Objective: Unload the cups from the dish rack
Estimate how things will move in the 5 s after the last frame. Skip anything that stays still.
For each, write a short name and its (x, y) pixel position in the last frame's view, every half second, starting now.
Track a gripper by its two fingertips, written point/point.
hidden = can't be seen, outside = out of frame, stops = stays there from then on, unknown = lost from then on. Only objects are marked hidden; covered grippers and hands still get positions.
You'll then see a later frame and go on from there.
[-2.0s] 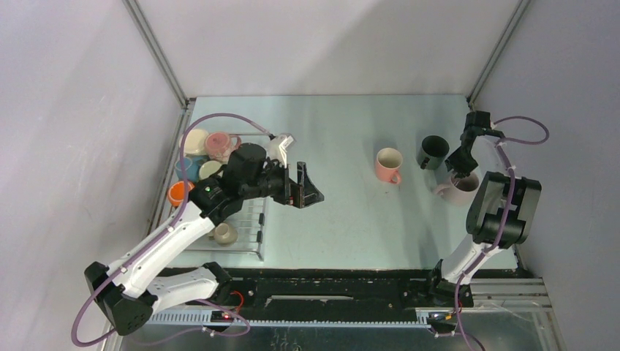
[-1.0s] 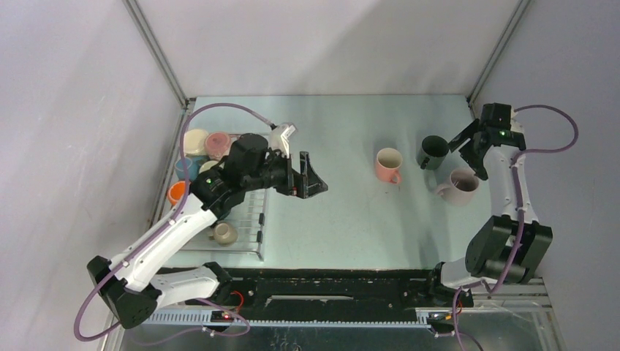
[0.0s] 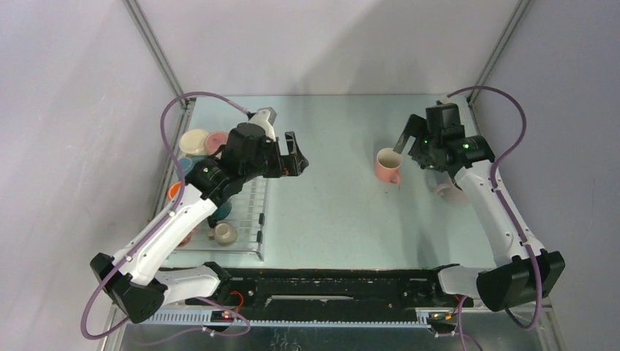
dark teal mug: (218, 206) (218, 206) (218, 206) (218, 206) (218, 206) (218, 206) (222, 206) (226, 205) (231, 205) (236, 204) (237, 202)
robot's left gripper: (279, 163)/(306, 161) (237, 159)/(265, 148) (214, 174)/(240, 157) (198, 202)/(220, 181) (199, 208)/(221, 189) (200, 208)/(222, 190) (206, 210)/(228, 193) (211, 208)/(233, 192) (219, 206)/(243, 193) (221, 204)/(245, 192) (223, 203)/(248, 192)
robot's right gripper: (398, 148)/(425, 160) (365, 156)/(392, 162) (354, 162)/(380, 165) (346, 168)/(371, 170) (345, 170)/(370, 172) (345, 173)/(370, 175) (344, 174)/(369, 176) (344, 174)/(370, 175) (343, 173)/(368, 175) (341, 173)/(366, 175) (331, 173)/(356, 175)

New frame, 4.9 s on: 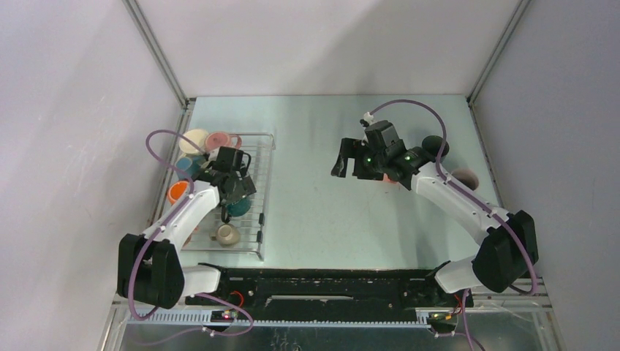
robot's left gripper: (222, 203)/(247, 192) (224, 198)/(249, 188) (226, 194)/(251, 185) (227, 194)/(253, 185) (228, 196)/(254, 187) (229, 196)/(254, 187) (230, 200)/(256, 191) (233, 206)/(258, 197) (234, 216)/(259, 205) (230, 218)/(255, 205) (218, 212)/(239, 198)
robot's right gripper: (333, 173)/(357, 175) (318, 174)/(341, 176) (308, 181)/(330, 183) (299, 180)/(321, 181) (296, 182)/(318, 181) (297, 185)/(320, 183) (296, 188)/(319, 185) (297, 188)/(320, 185) stops

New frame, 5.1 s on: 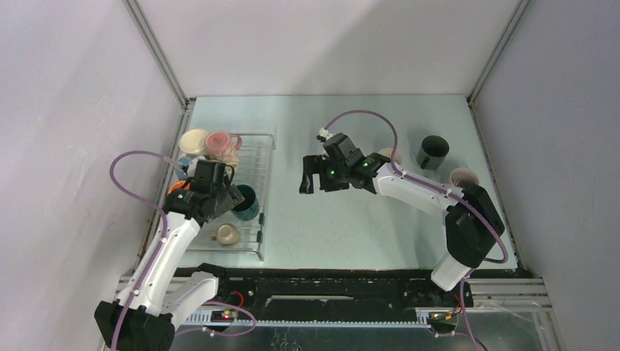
dark teal mug: (244, 202) (245, 200) (246, 196) (245, 196) (243, 198) (269, 172) (305, 157) (344, 157) (354, 159) stops
robot's left gripper: (218, 211)/(237, 199) (226, 203)/(233, 198) (230, 198)/(231, 197) (231, 200)/(232, 200) (229, 202)/(229, 202) (242, 176)/(242, 176) (307, 144)/(307, 144) (340, 149)/(340, 149) (344, 156)/(344, 156) (344, 151)/(354, 152) (330, 128)/(356, 128)
robot's right gripper: (301, 191)/(324, 188) (306, 192)/(330, 189) (308, 190)/(333, 186) (310, 189)/(335, 185) (314, 185)/(338, 181) (331, 177)/(357, 175) (370, 171)/(398, 172) (389, 183)/(418, 186) stops

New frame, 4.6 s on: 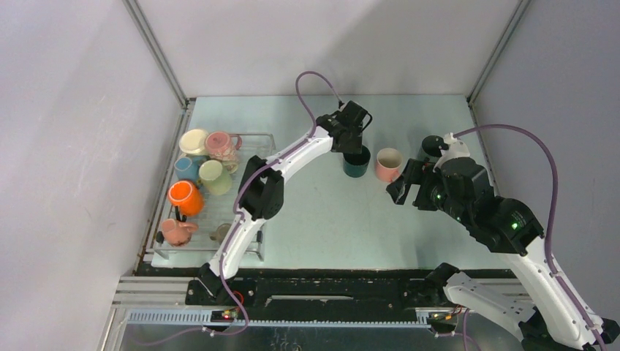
small beige cup: (227, 235) (227, 235) (227, 235) (227, 235) (229, 234) (230, 234) (232, 232) (236, 225) (247, 211) (264, 196) (284, 185)
robot's left gripper: (343, 150)/(356, 150) (319, 122)/(347, 122) (243, 180)/(272, 171) (211, 220)/(236, 201) (211, 243)/(232, 222) (218, 239)/(233, 221) (222, 235)/(235, 221) (225, 227)/(240, 214) (235, 210)/(250, 197) (256, 197)/(269, 184) (281, 187)/(292, 172)
robot's right gripper: (389, 186)/(419, 190) (385, 185)/(414, 188) (369, 194)/(397, 195) (358, 194)/(385, 194) (356, 196)/(383, 196) (356, 199)/(383, 199) (356, 200)/(383, 199) (345, 196)/(370, 196) (323, 194)/(345, 192) (304, 189)/(320, 186) (299, 190)/(312, 188)

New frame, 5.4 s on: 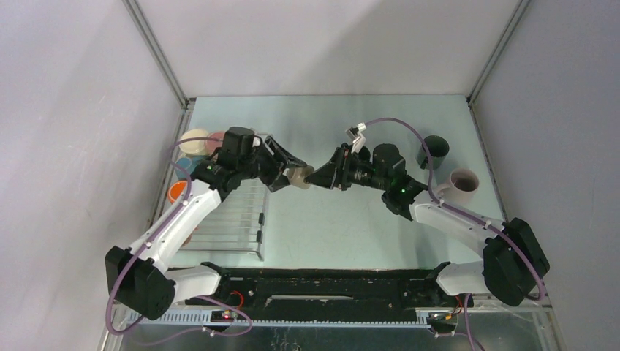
small beige cup: (301, 176) (316, 167) (325, 169) (347, 178) (383, 187) (415, 193) (419, 186) stops
robot's left gripper: (296, 179)/(305, 164) (311, 170)/(318, 155) (318, 168)/(323, 153) (317, 170)/(327, 149) (306, 169)/(323, 157) (306, 181)/(329, 180) (298, 180)/(321, 181) (297, 180)/(319, 181) (296, 179)/(319, 181) (292, 181)/(316, 183) (249, 175)/(277, 167)
robot's right gripper: (305, 179)/(313, 179) (311, 172)/(314, 173) (314, 169)/(316, 169) (330, 175)/(332, 176) (380, 185)/(382, 186) (412, 189)/(415, 191) (411, 180)/(414, 181) (411, 184)/(413, 186) (407, 179)/(414, 183) (409, 172)/(422, 179) (400, 162)/(421, 172)

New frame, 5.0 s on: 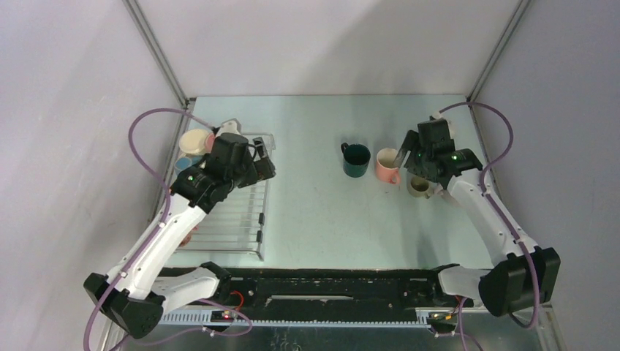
light green mug: hidden hidden (215, 177) (215, 177) (215, 177) (217, 179) (222, 181) (228, 182) (235, 183) stops
robot's left gripper: (244, 175)/(272, 166) (208, 178)/(233, 162) (198, 174)/(221, 158) (200, 177)/(224, 163) (201, 177)/(225, 163) (202, 180)/(224, 165) (209, 184)/(229, 170) (219, 185)/(240, 172) (227, 186)/(249, 174) (226, 191)/(251, 181) (223, 190)/(249, 184)
robot's right gripper: (396, 162)/(419, 172) (369, 169)/(396, 175) (365, 174)/(391, 179) (364, 176)/(390, 180) (364, 181)/(390, 185) (359, 183)/(385, 186) stops

